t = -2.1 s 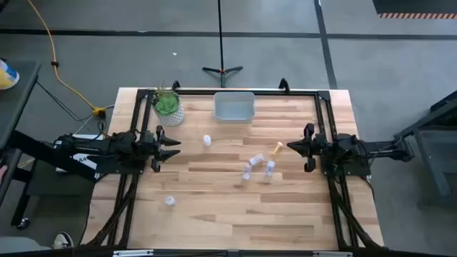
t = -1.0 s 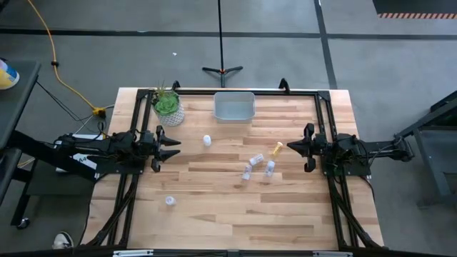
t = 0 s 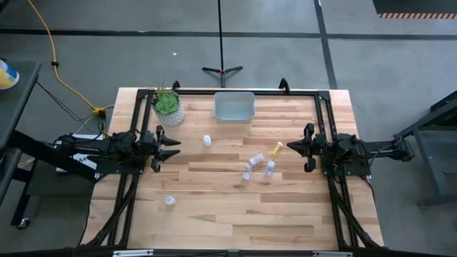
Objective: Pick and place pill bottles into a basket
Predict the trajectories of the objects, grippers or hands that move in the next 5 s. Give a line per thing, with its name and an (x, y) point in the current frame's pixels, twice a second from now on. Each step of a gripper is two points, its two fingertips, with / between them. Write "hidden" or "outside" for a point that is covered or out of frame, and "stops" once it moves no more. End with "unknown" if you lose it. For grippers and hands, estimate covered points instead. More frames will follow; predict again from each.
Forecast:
robot's right gripper: (287, 145)/(287, 145) (287, 145)/(287, 145) (287, 145)/(287, 145) (288, 145)/(288, 145) (291, 135)/(291, 134) (287, 126)/(287, 125) (273, 125)/(277, 126) (268, 137)/(277, 138) (271, 143)/(282, 143) (272, 146)/(283, 147) (272, 147)/(282, 148)

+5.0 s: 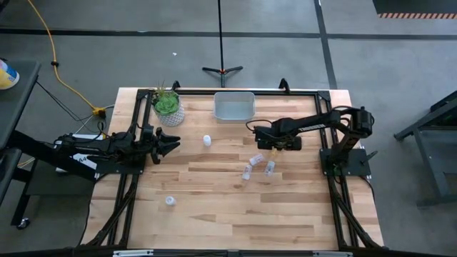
amber pill bottle: (275, 151) (276, 149) hidden hidden hidden (237, 114) hidden (236, 114) stops
robot's right gripper: (272, 147)/(282, 148) (274, 148)/(279, 148) (264, 141)/(269, 141) (242, 100)/(246, 100) (242, 107)/(245, 107) (239, 107)/(245, 108) (222, 129)/(223, 122) (256, 162)/(253, 152) (258, 166)/(254, 156) (257, 165)/(253, 156) (254, 161)/(252, 155)

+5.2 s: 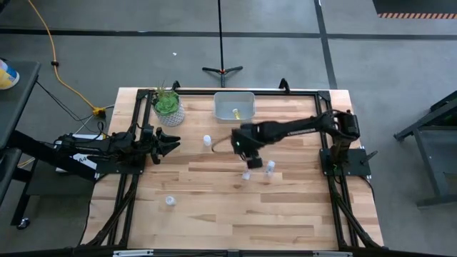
robot's right gripper: (244, 152)/(243, 146) (235, 104)/(239, 101) (237, 109)/(241, 107) (237, 112)/(244, 109) (224, 113)/(229, 108) (244, 162)/(238, 154) (249, 174)/(241, 167) (250, 175)/(242, 168) (245, 170)/(242, 166) (228, 118)/(230, 113) (237, 105)/(241, 103)

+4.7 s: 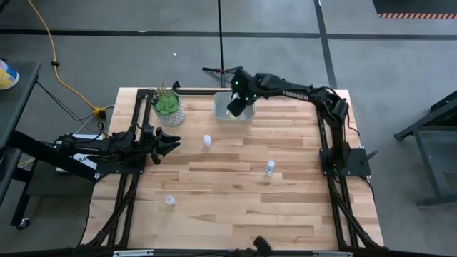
robot's right gripper: (235, 106)/(238, 103) (241, 105)/(245, 102) (240, 105)/(247, 101) (225, 131)/(225, 124) (269, 165)/(264, 157) (274, 172)/(268, 165) (275, 172)/(269, 165) (268, 171)/(264, 166) (217, 125)/(217, 119) (226, 107)/(230, 104) (224, 109)/(230, 105)

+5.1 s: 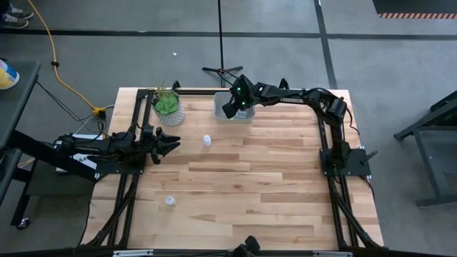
robot's left gripper: (180, 138)/(179, 143) (180, 138)/(179, 143) (180, 138)/(179, 143) (180, 137)/(179, 143) (179, 135)/(179, 141) (183, 117)/(185, 125) (201, 122)/(209, 136) (195, 123)/(205, 134) (200, 133)/(208, 147) (205, 131)/(211, 143) (207, 134)/(212, 146)
robot's right gripper: (224, 110)/(230, 106) (218, 109)/(220, 102) (260, 131)/(260, 128) (289, 143)/(289, 142) (291, 134)/(291, 134) (290, 134)/(290, 134) (290, 135)/(290, 135) (289, 136)/(289, 136) stops

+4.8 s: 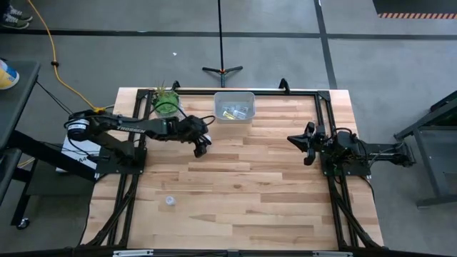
white pill bottle: (207, 141) (207, 141) (207, 141) hidden (224, 109) stops
robot's left gripper: (205, 131)/(211, 144) (207, 135)/(212, 148) (212, 136)/(214, 142) (225, 100)/(229, 107) (218, 102)/(223, 108) (216, 100)/(223, 108) (214, 110)/(221, 120) (186, 154)/(194, 163) (168, 187)/(178, 197) (164, 196)/(174, 205) (164, 197)/(174, 206)

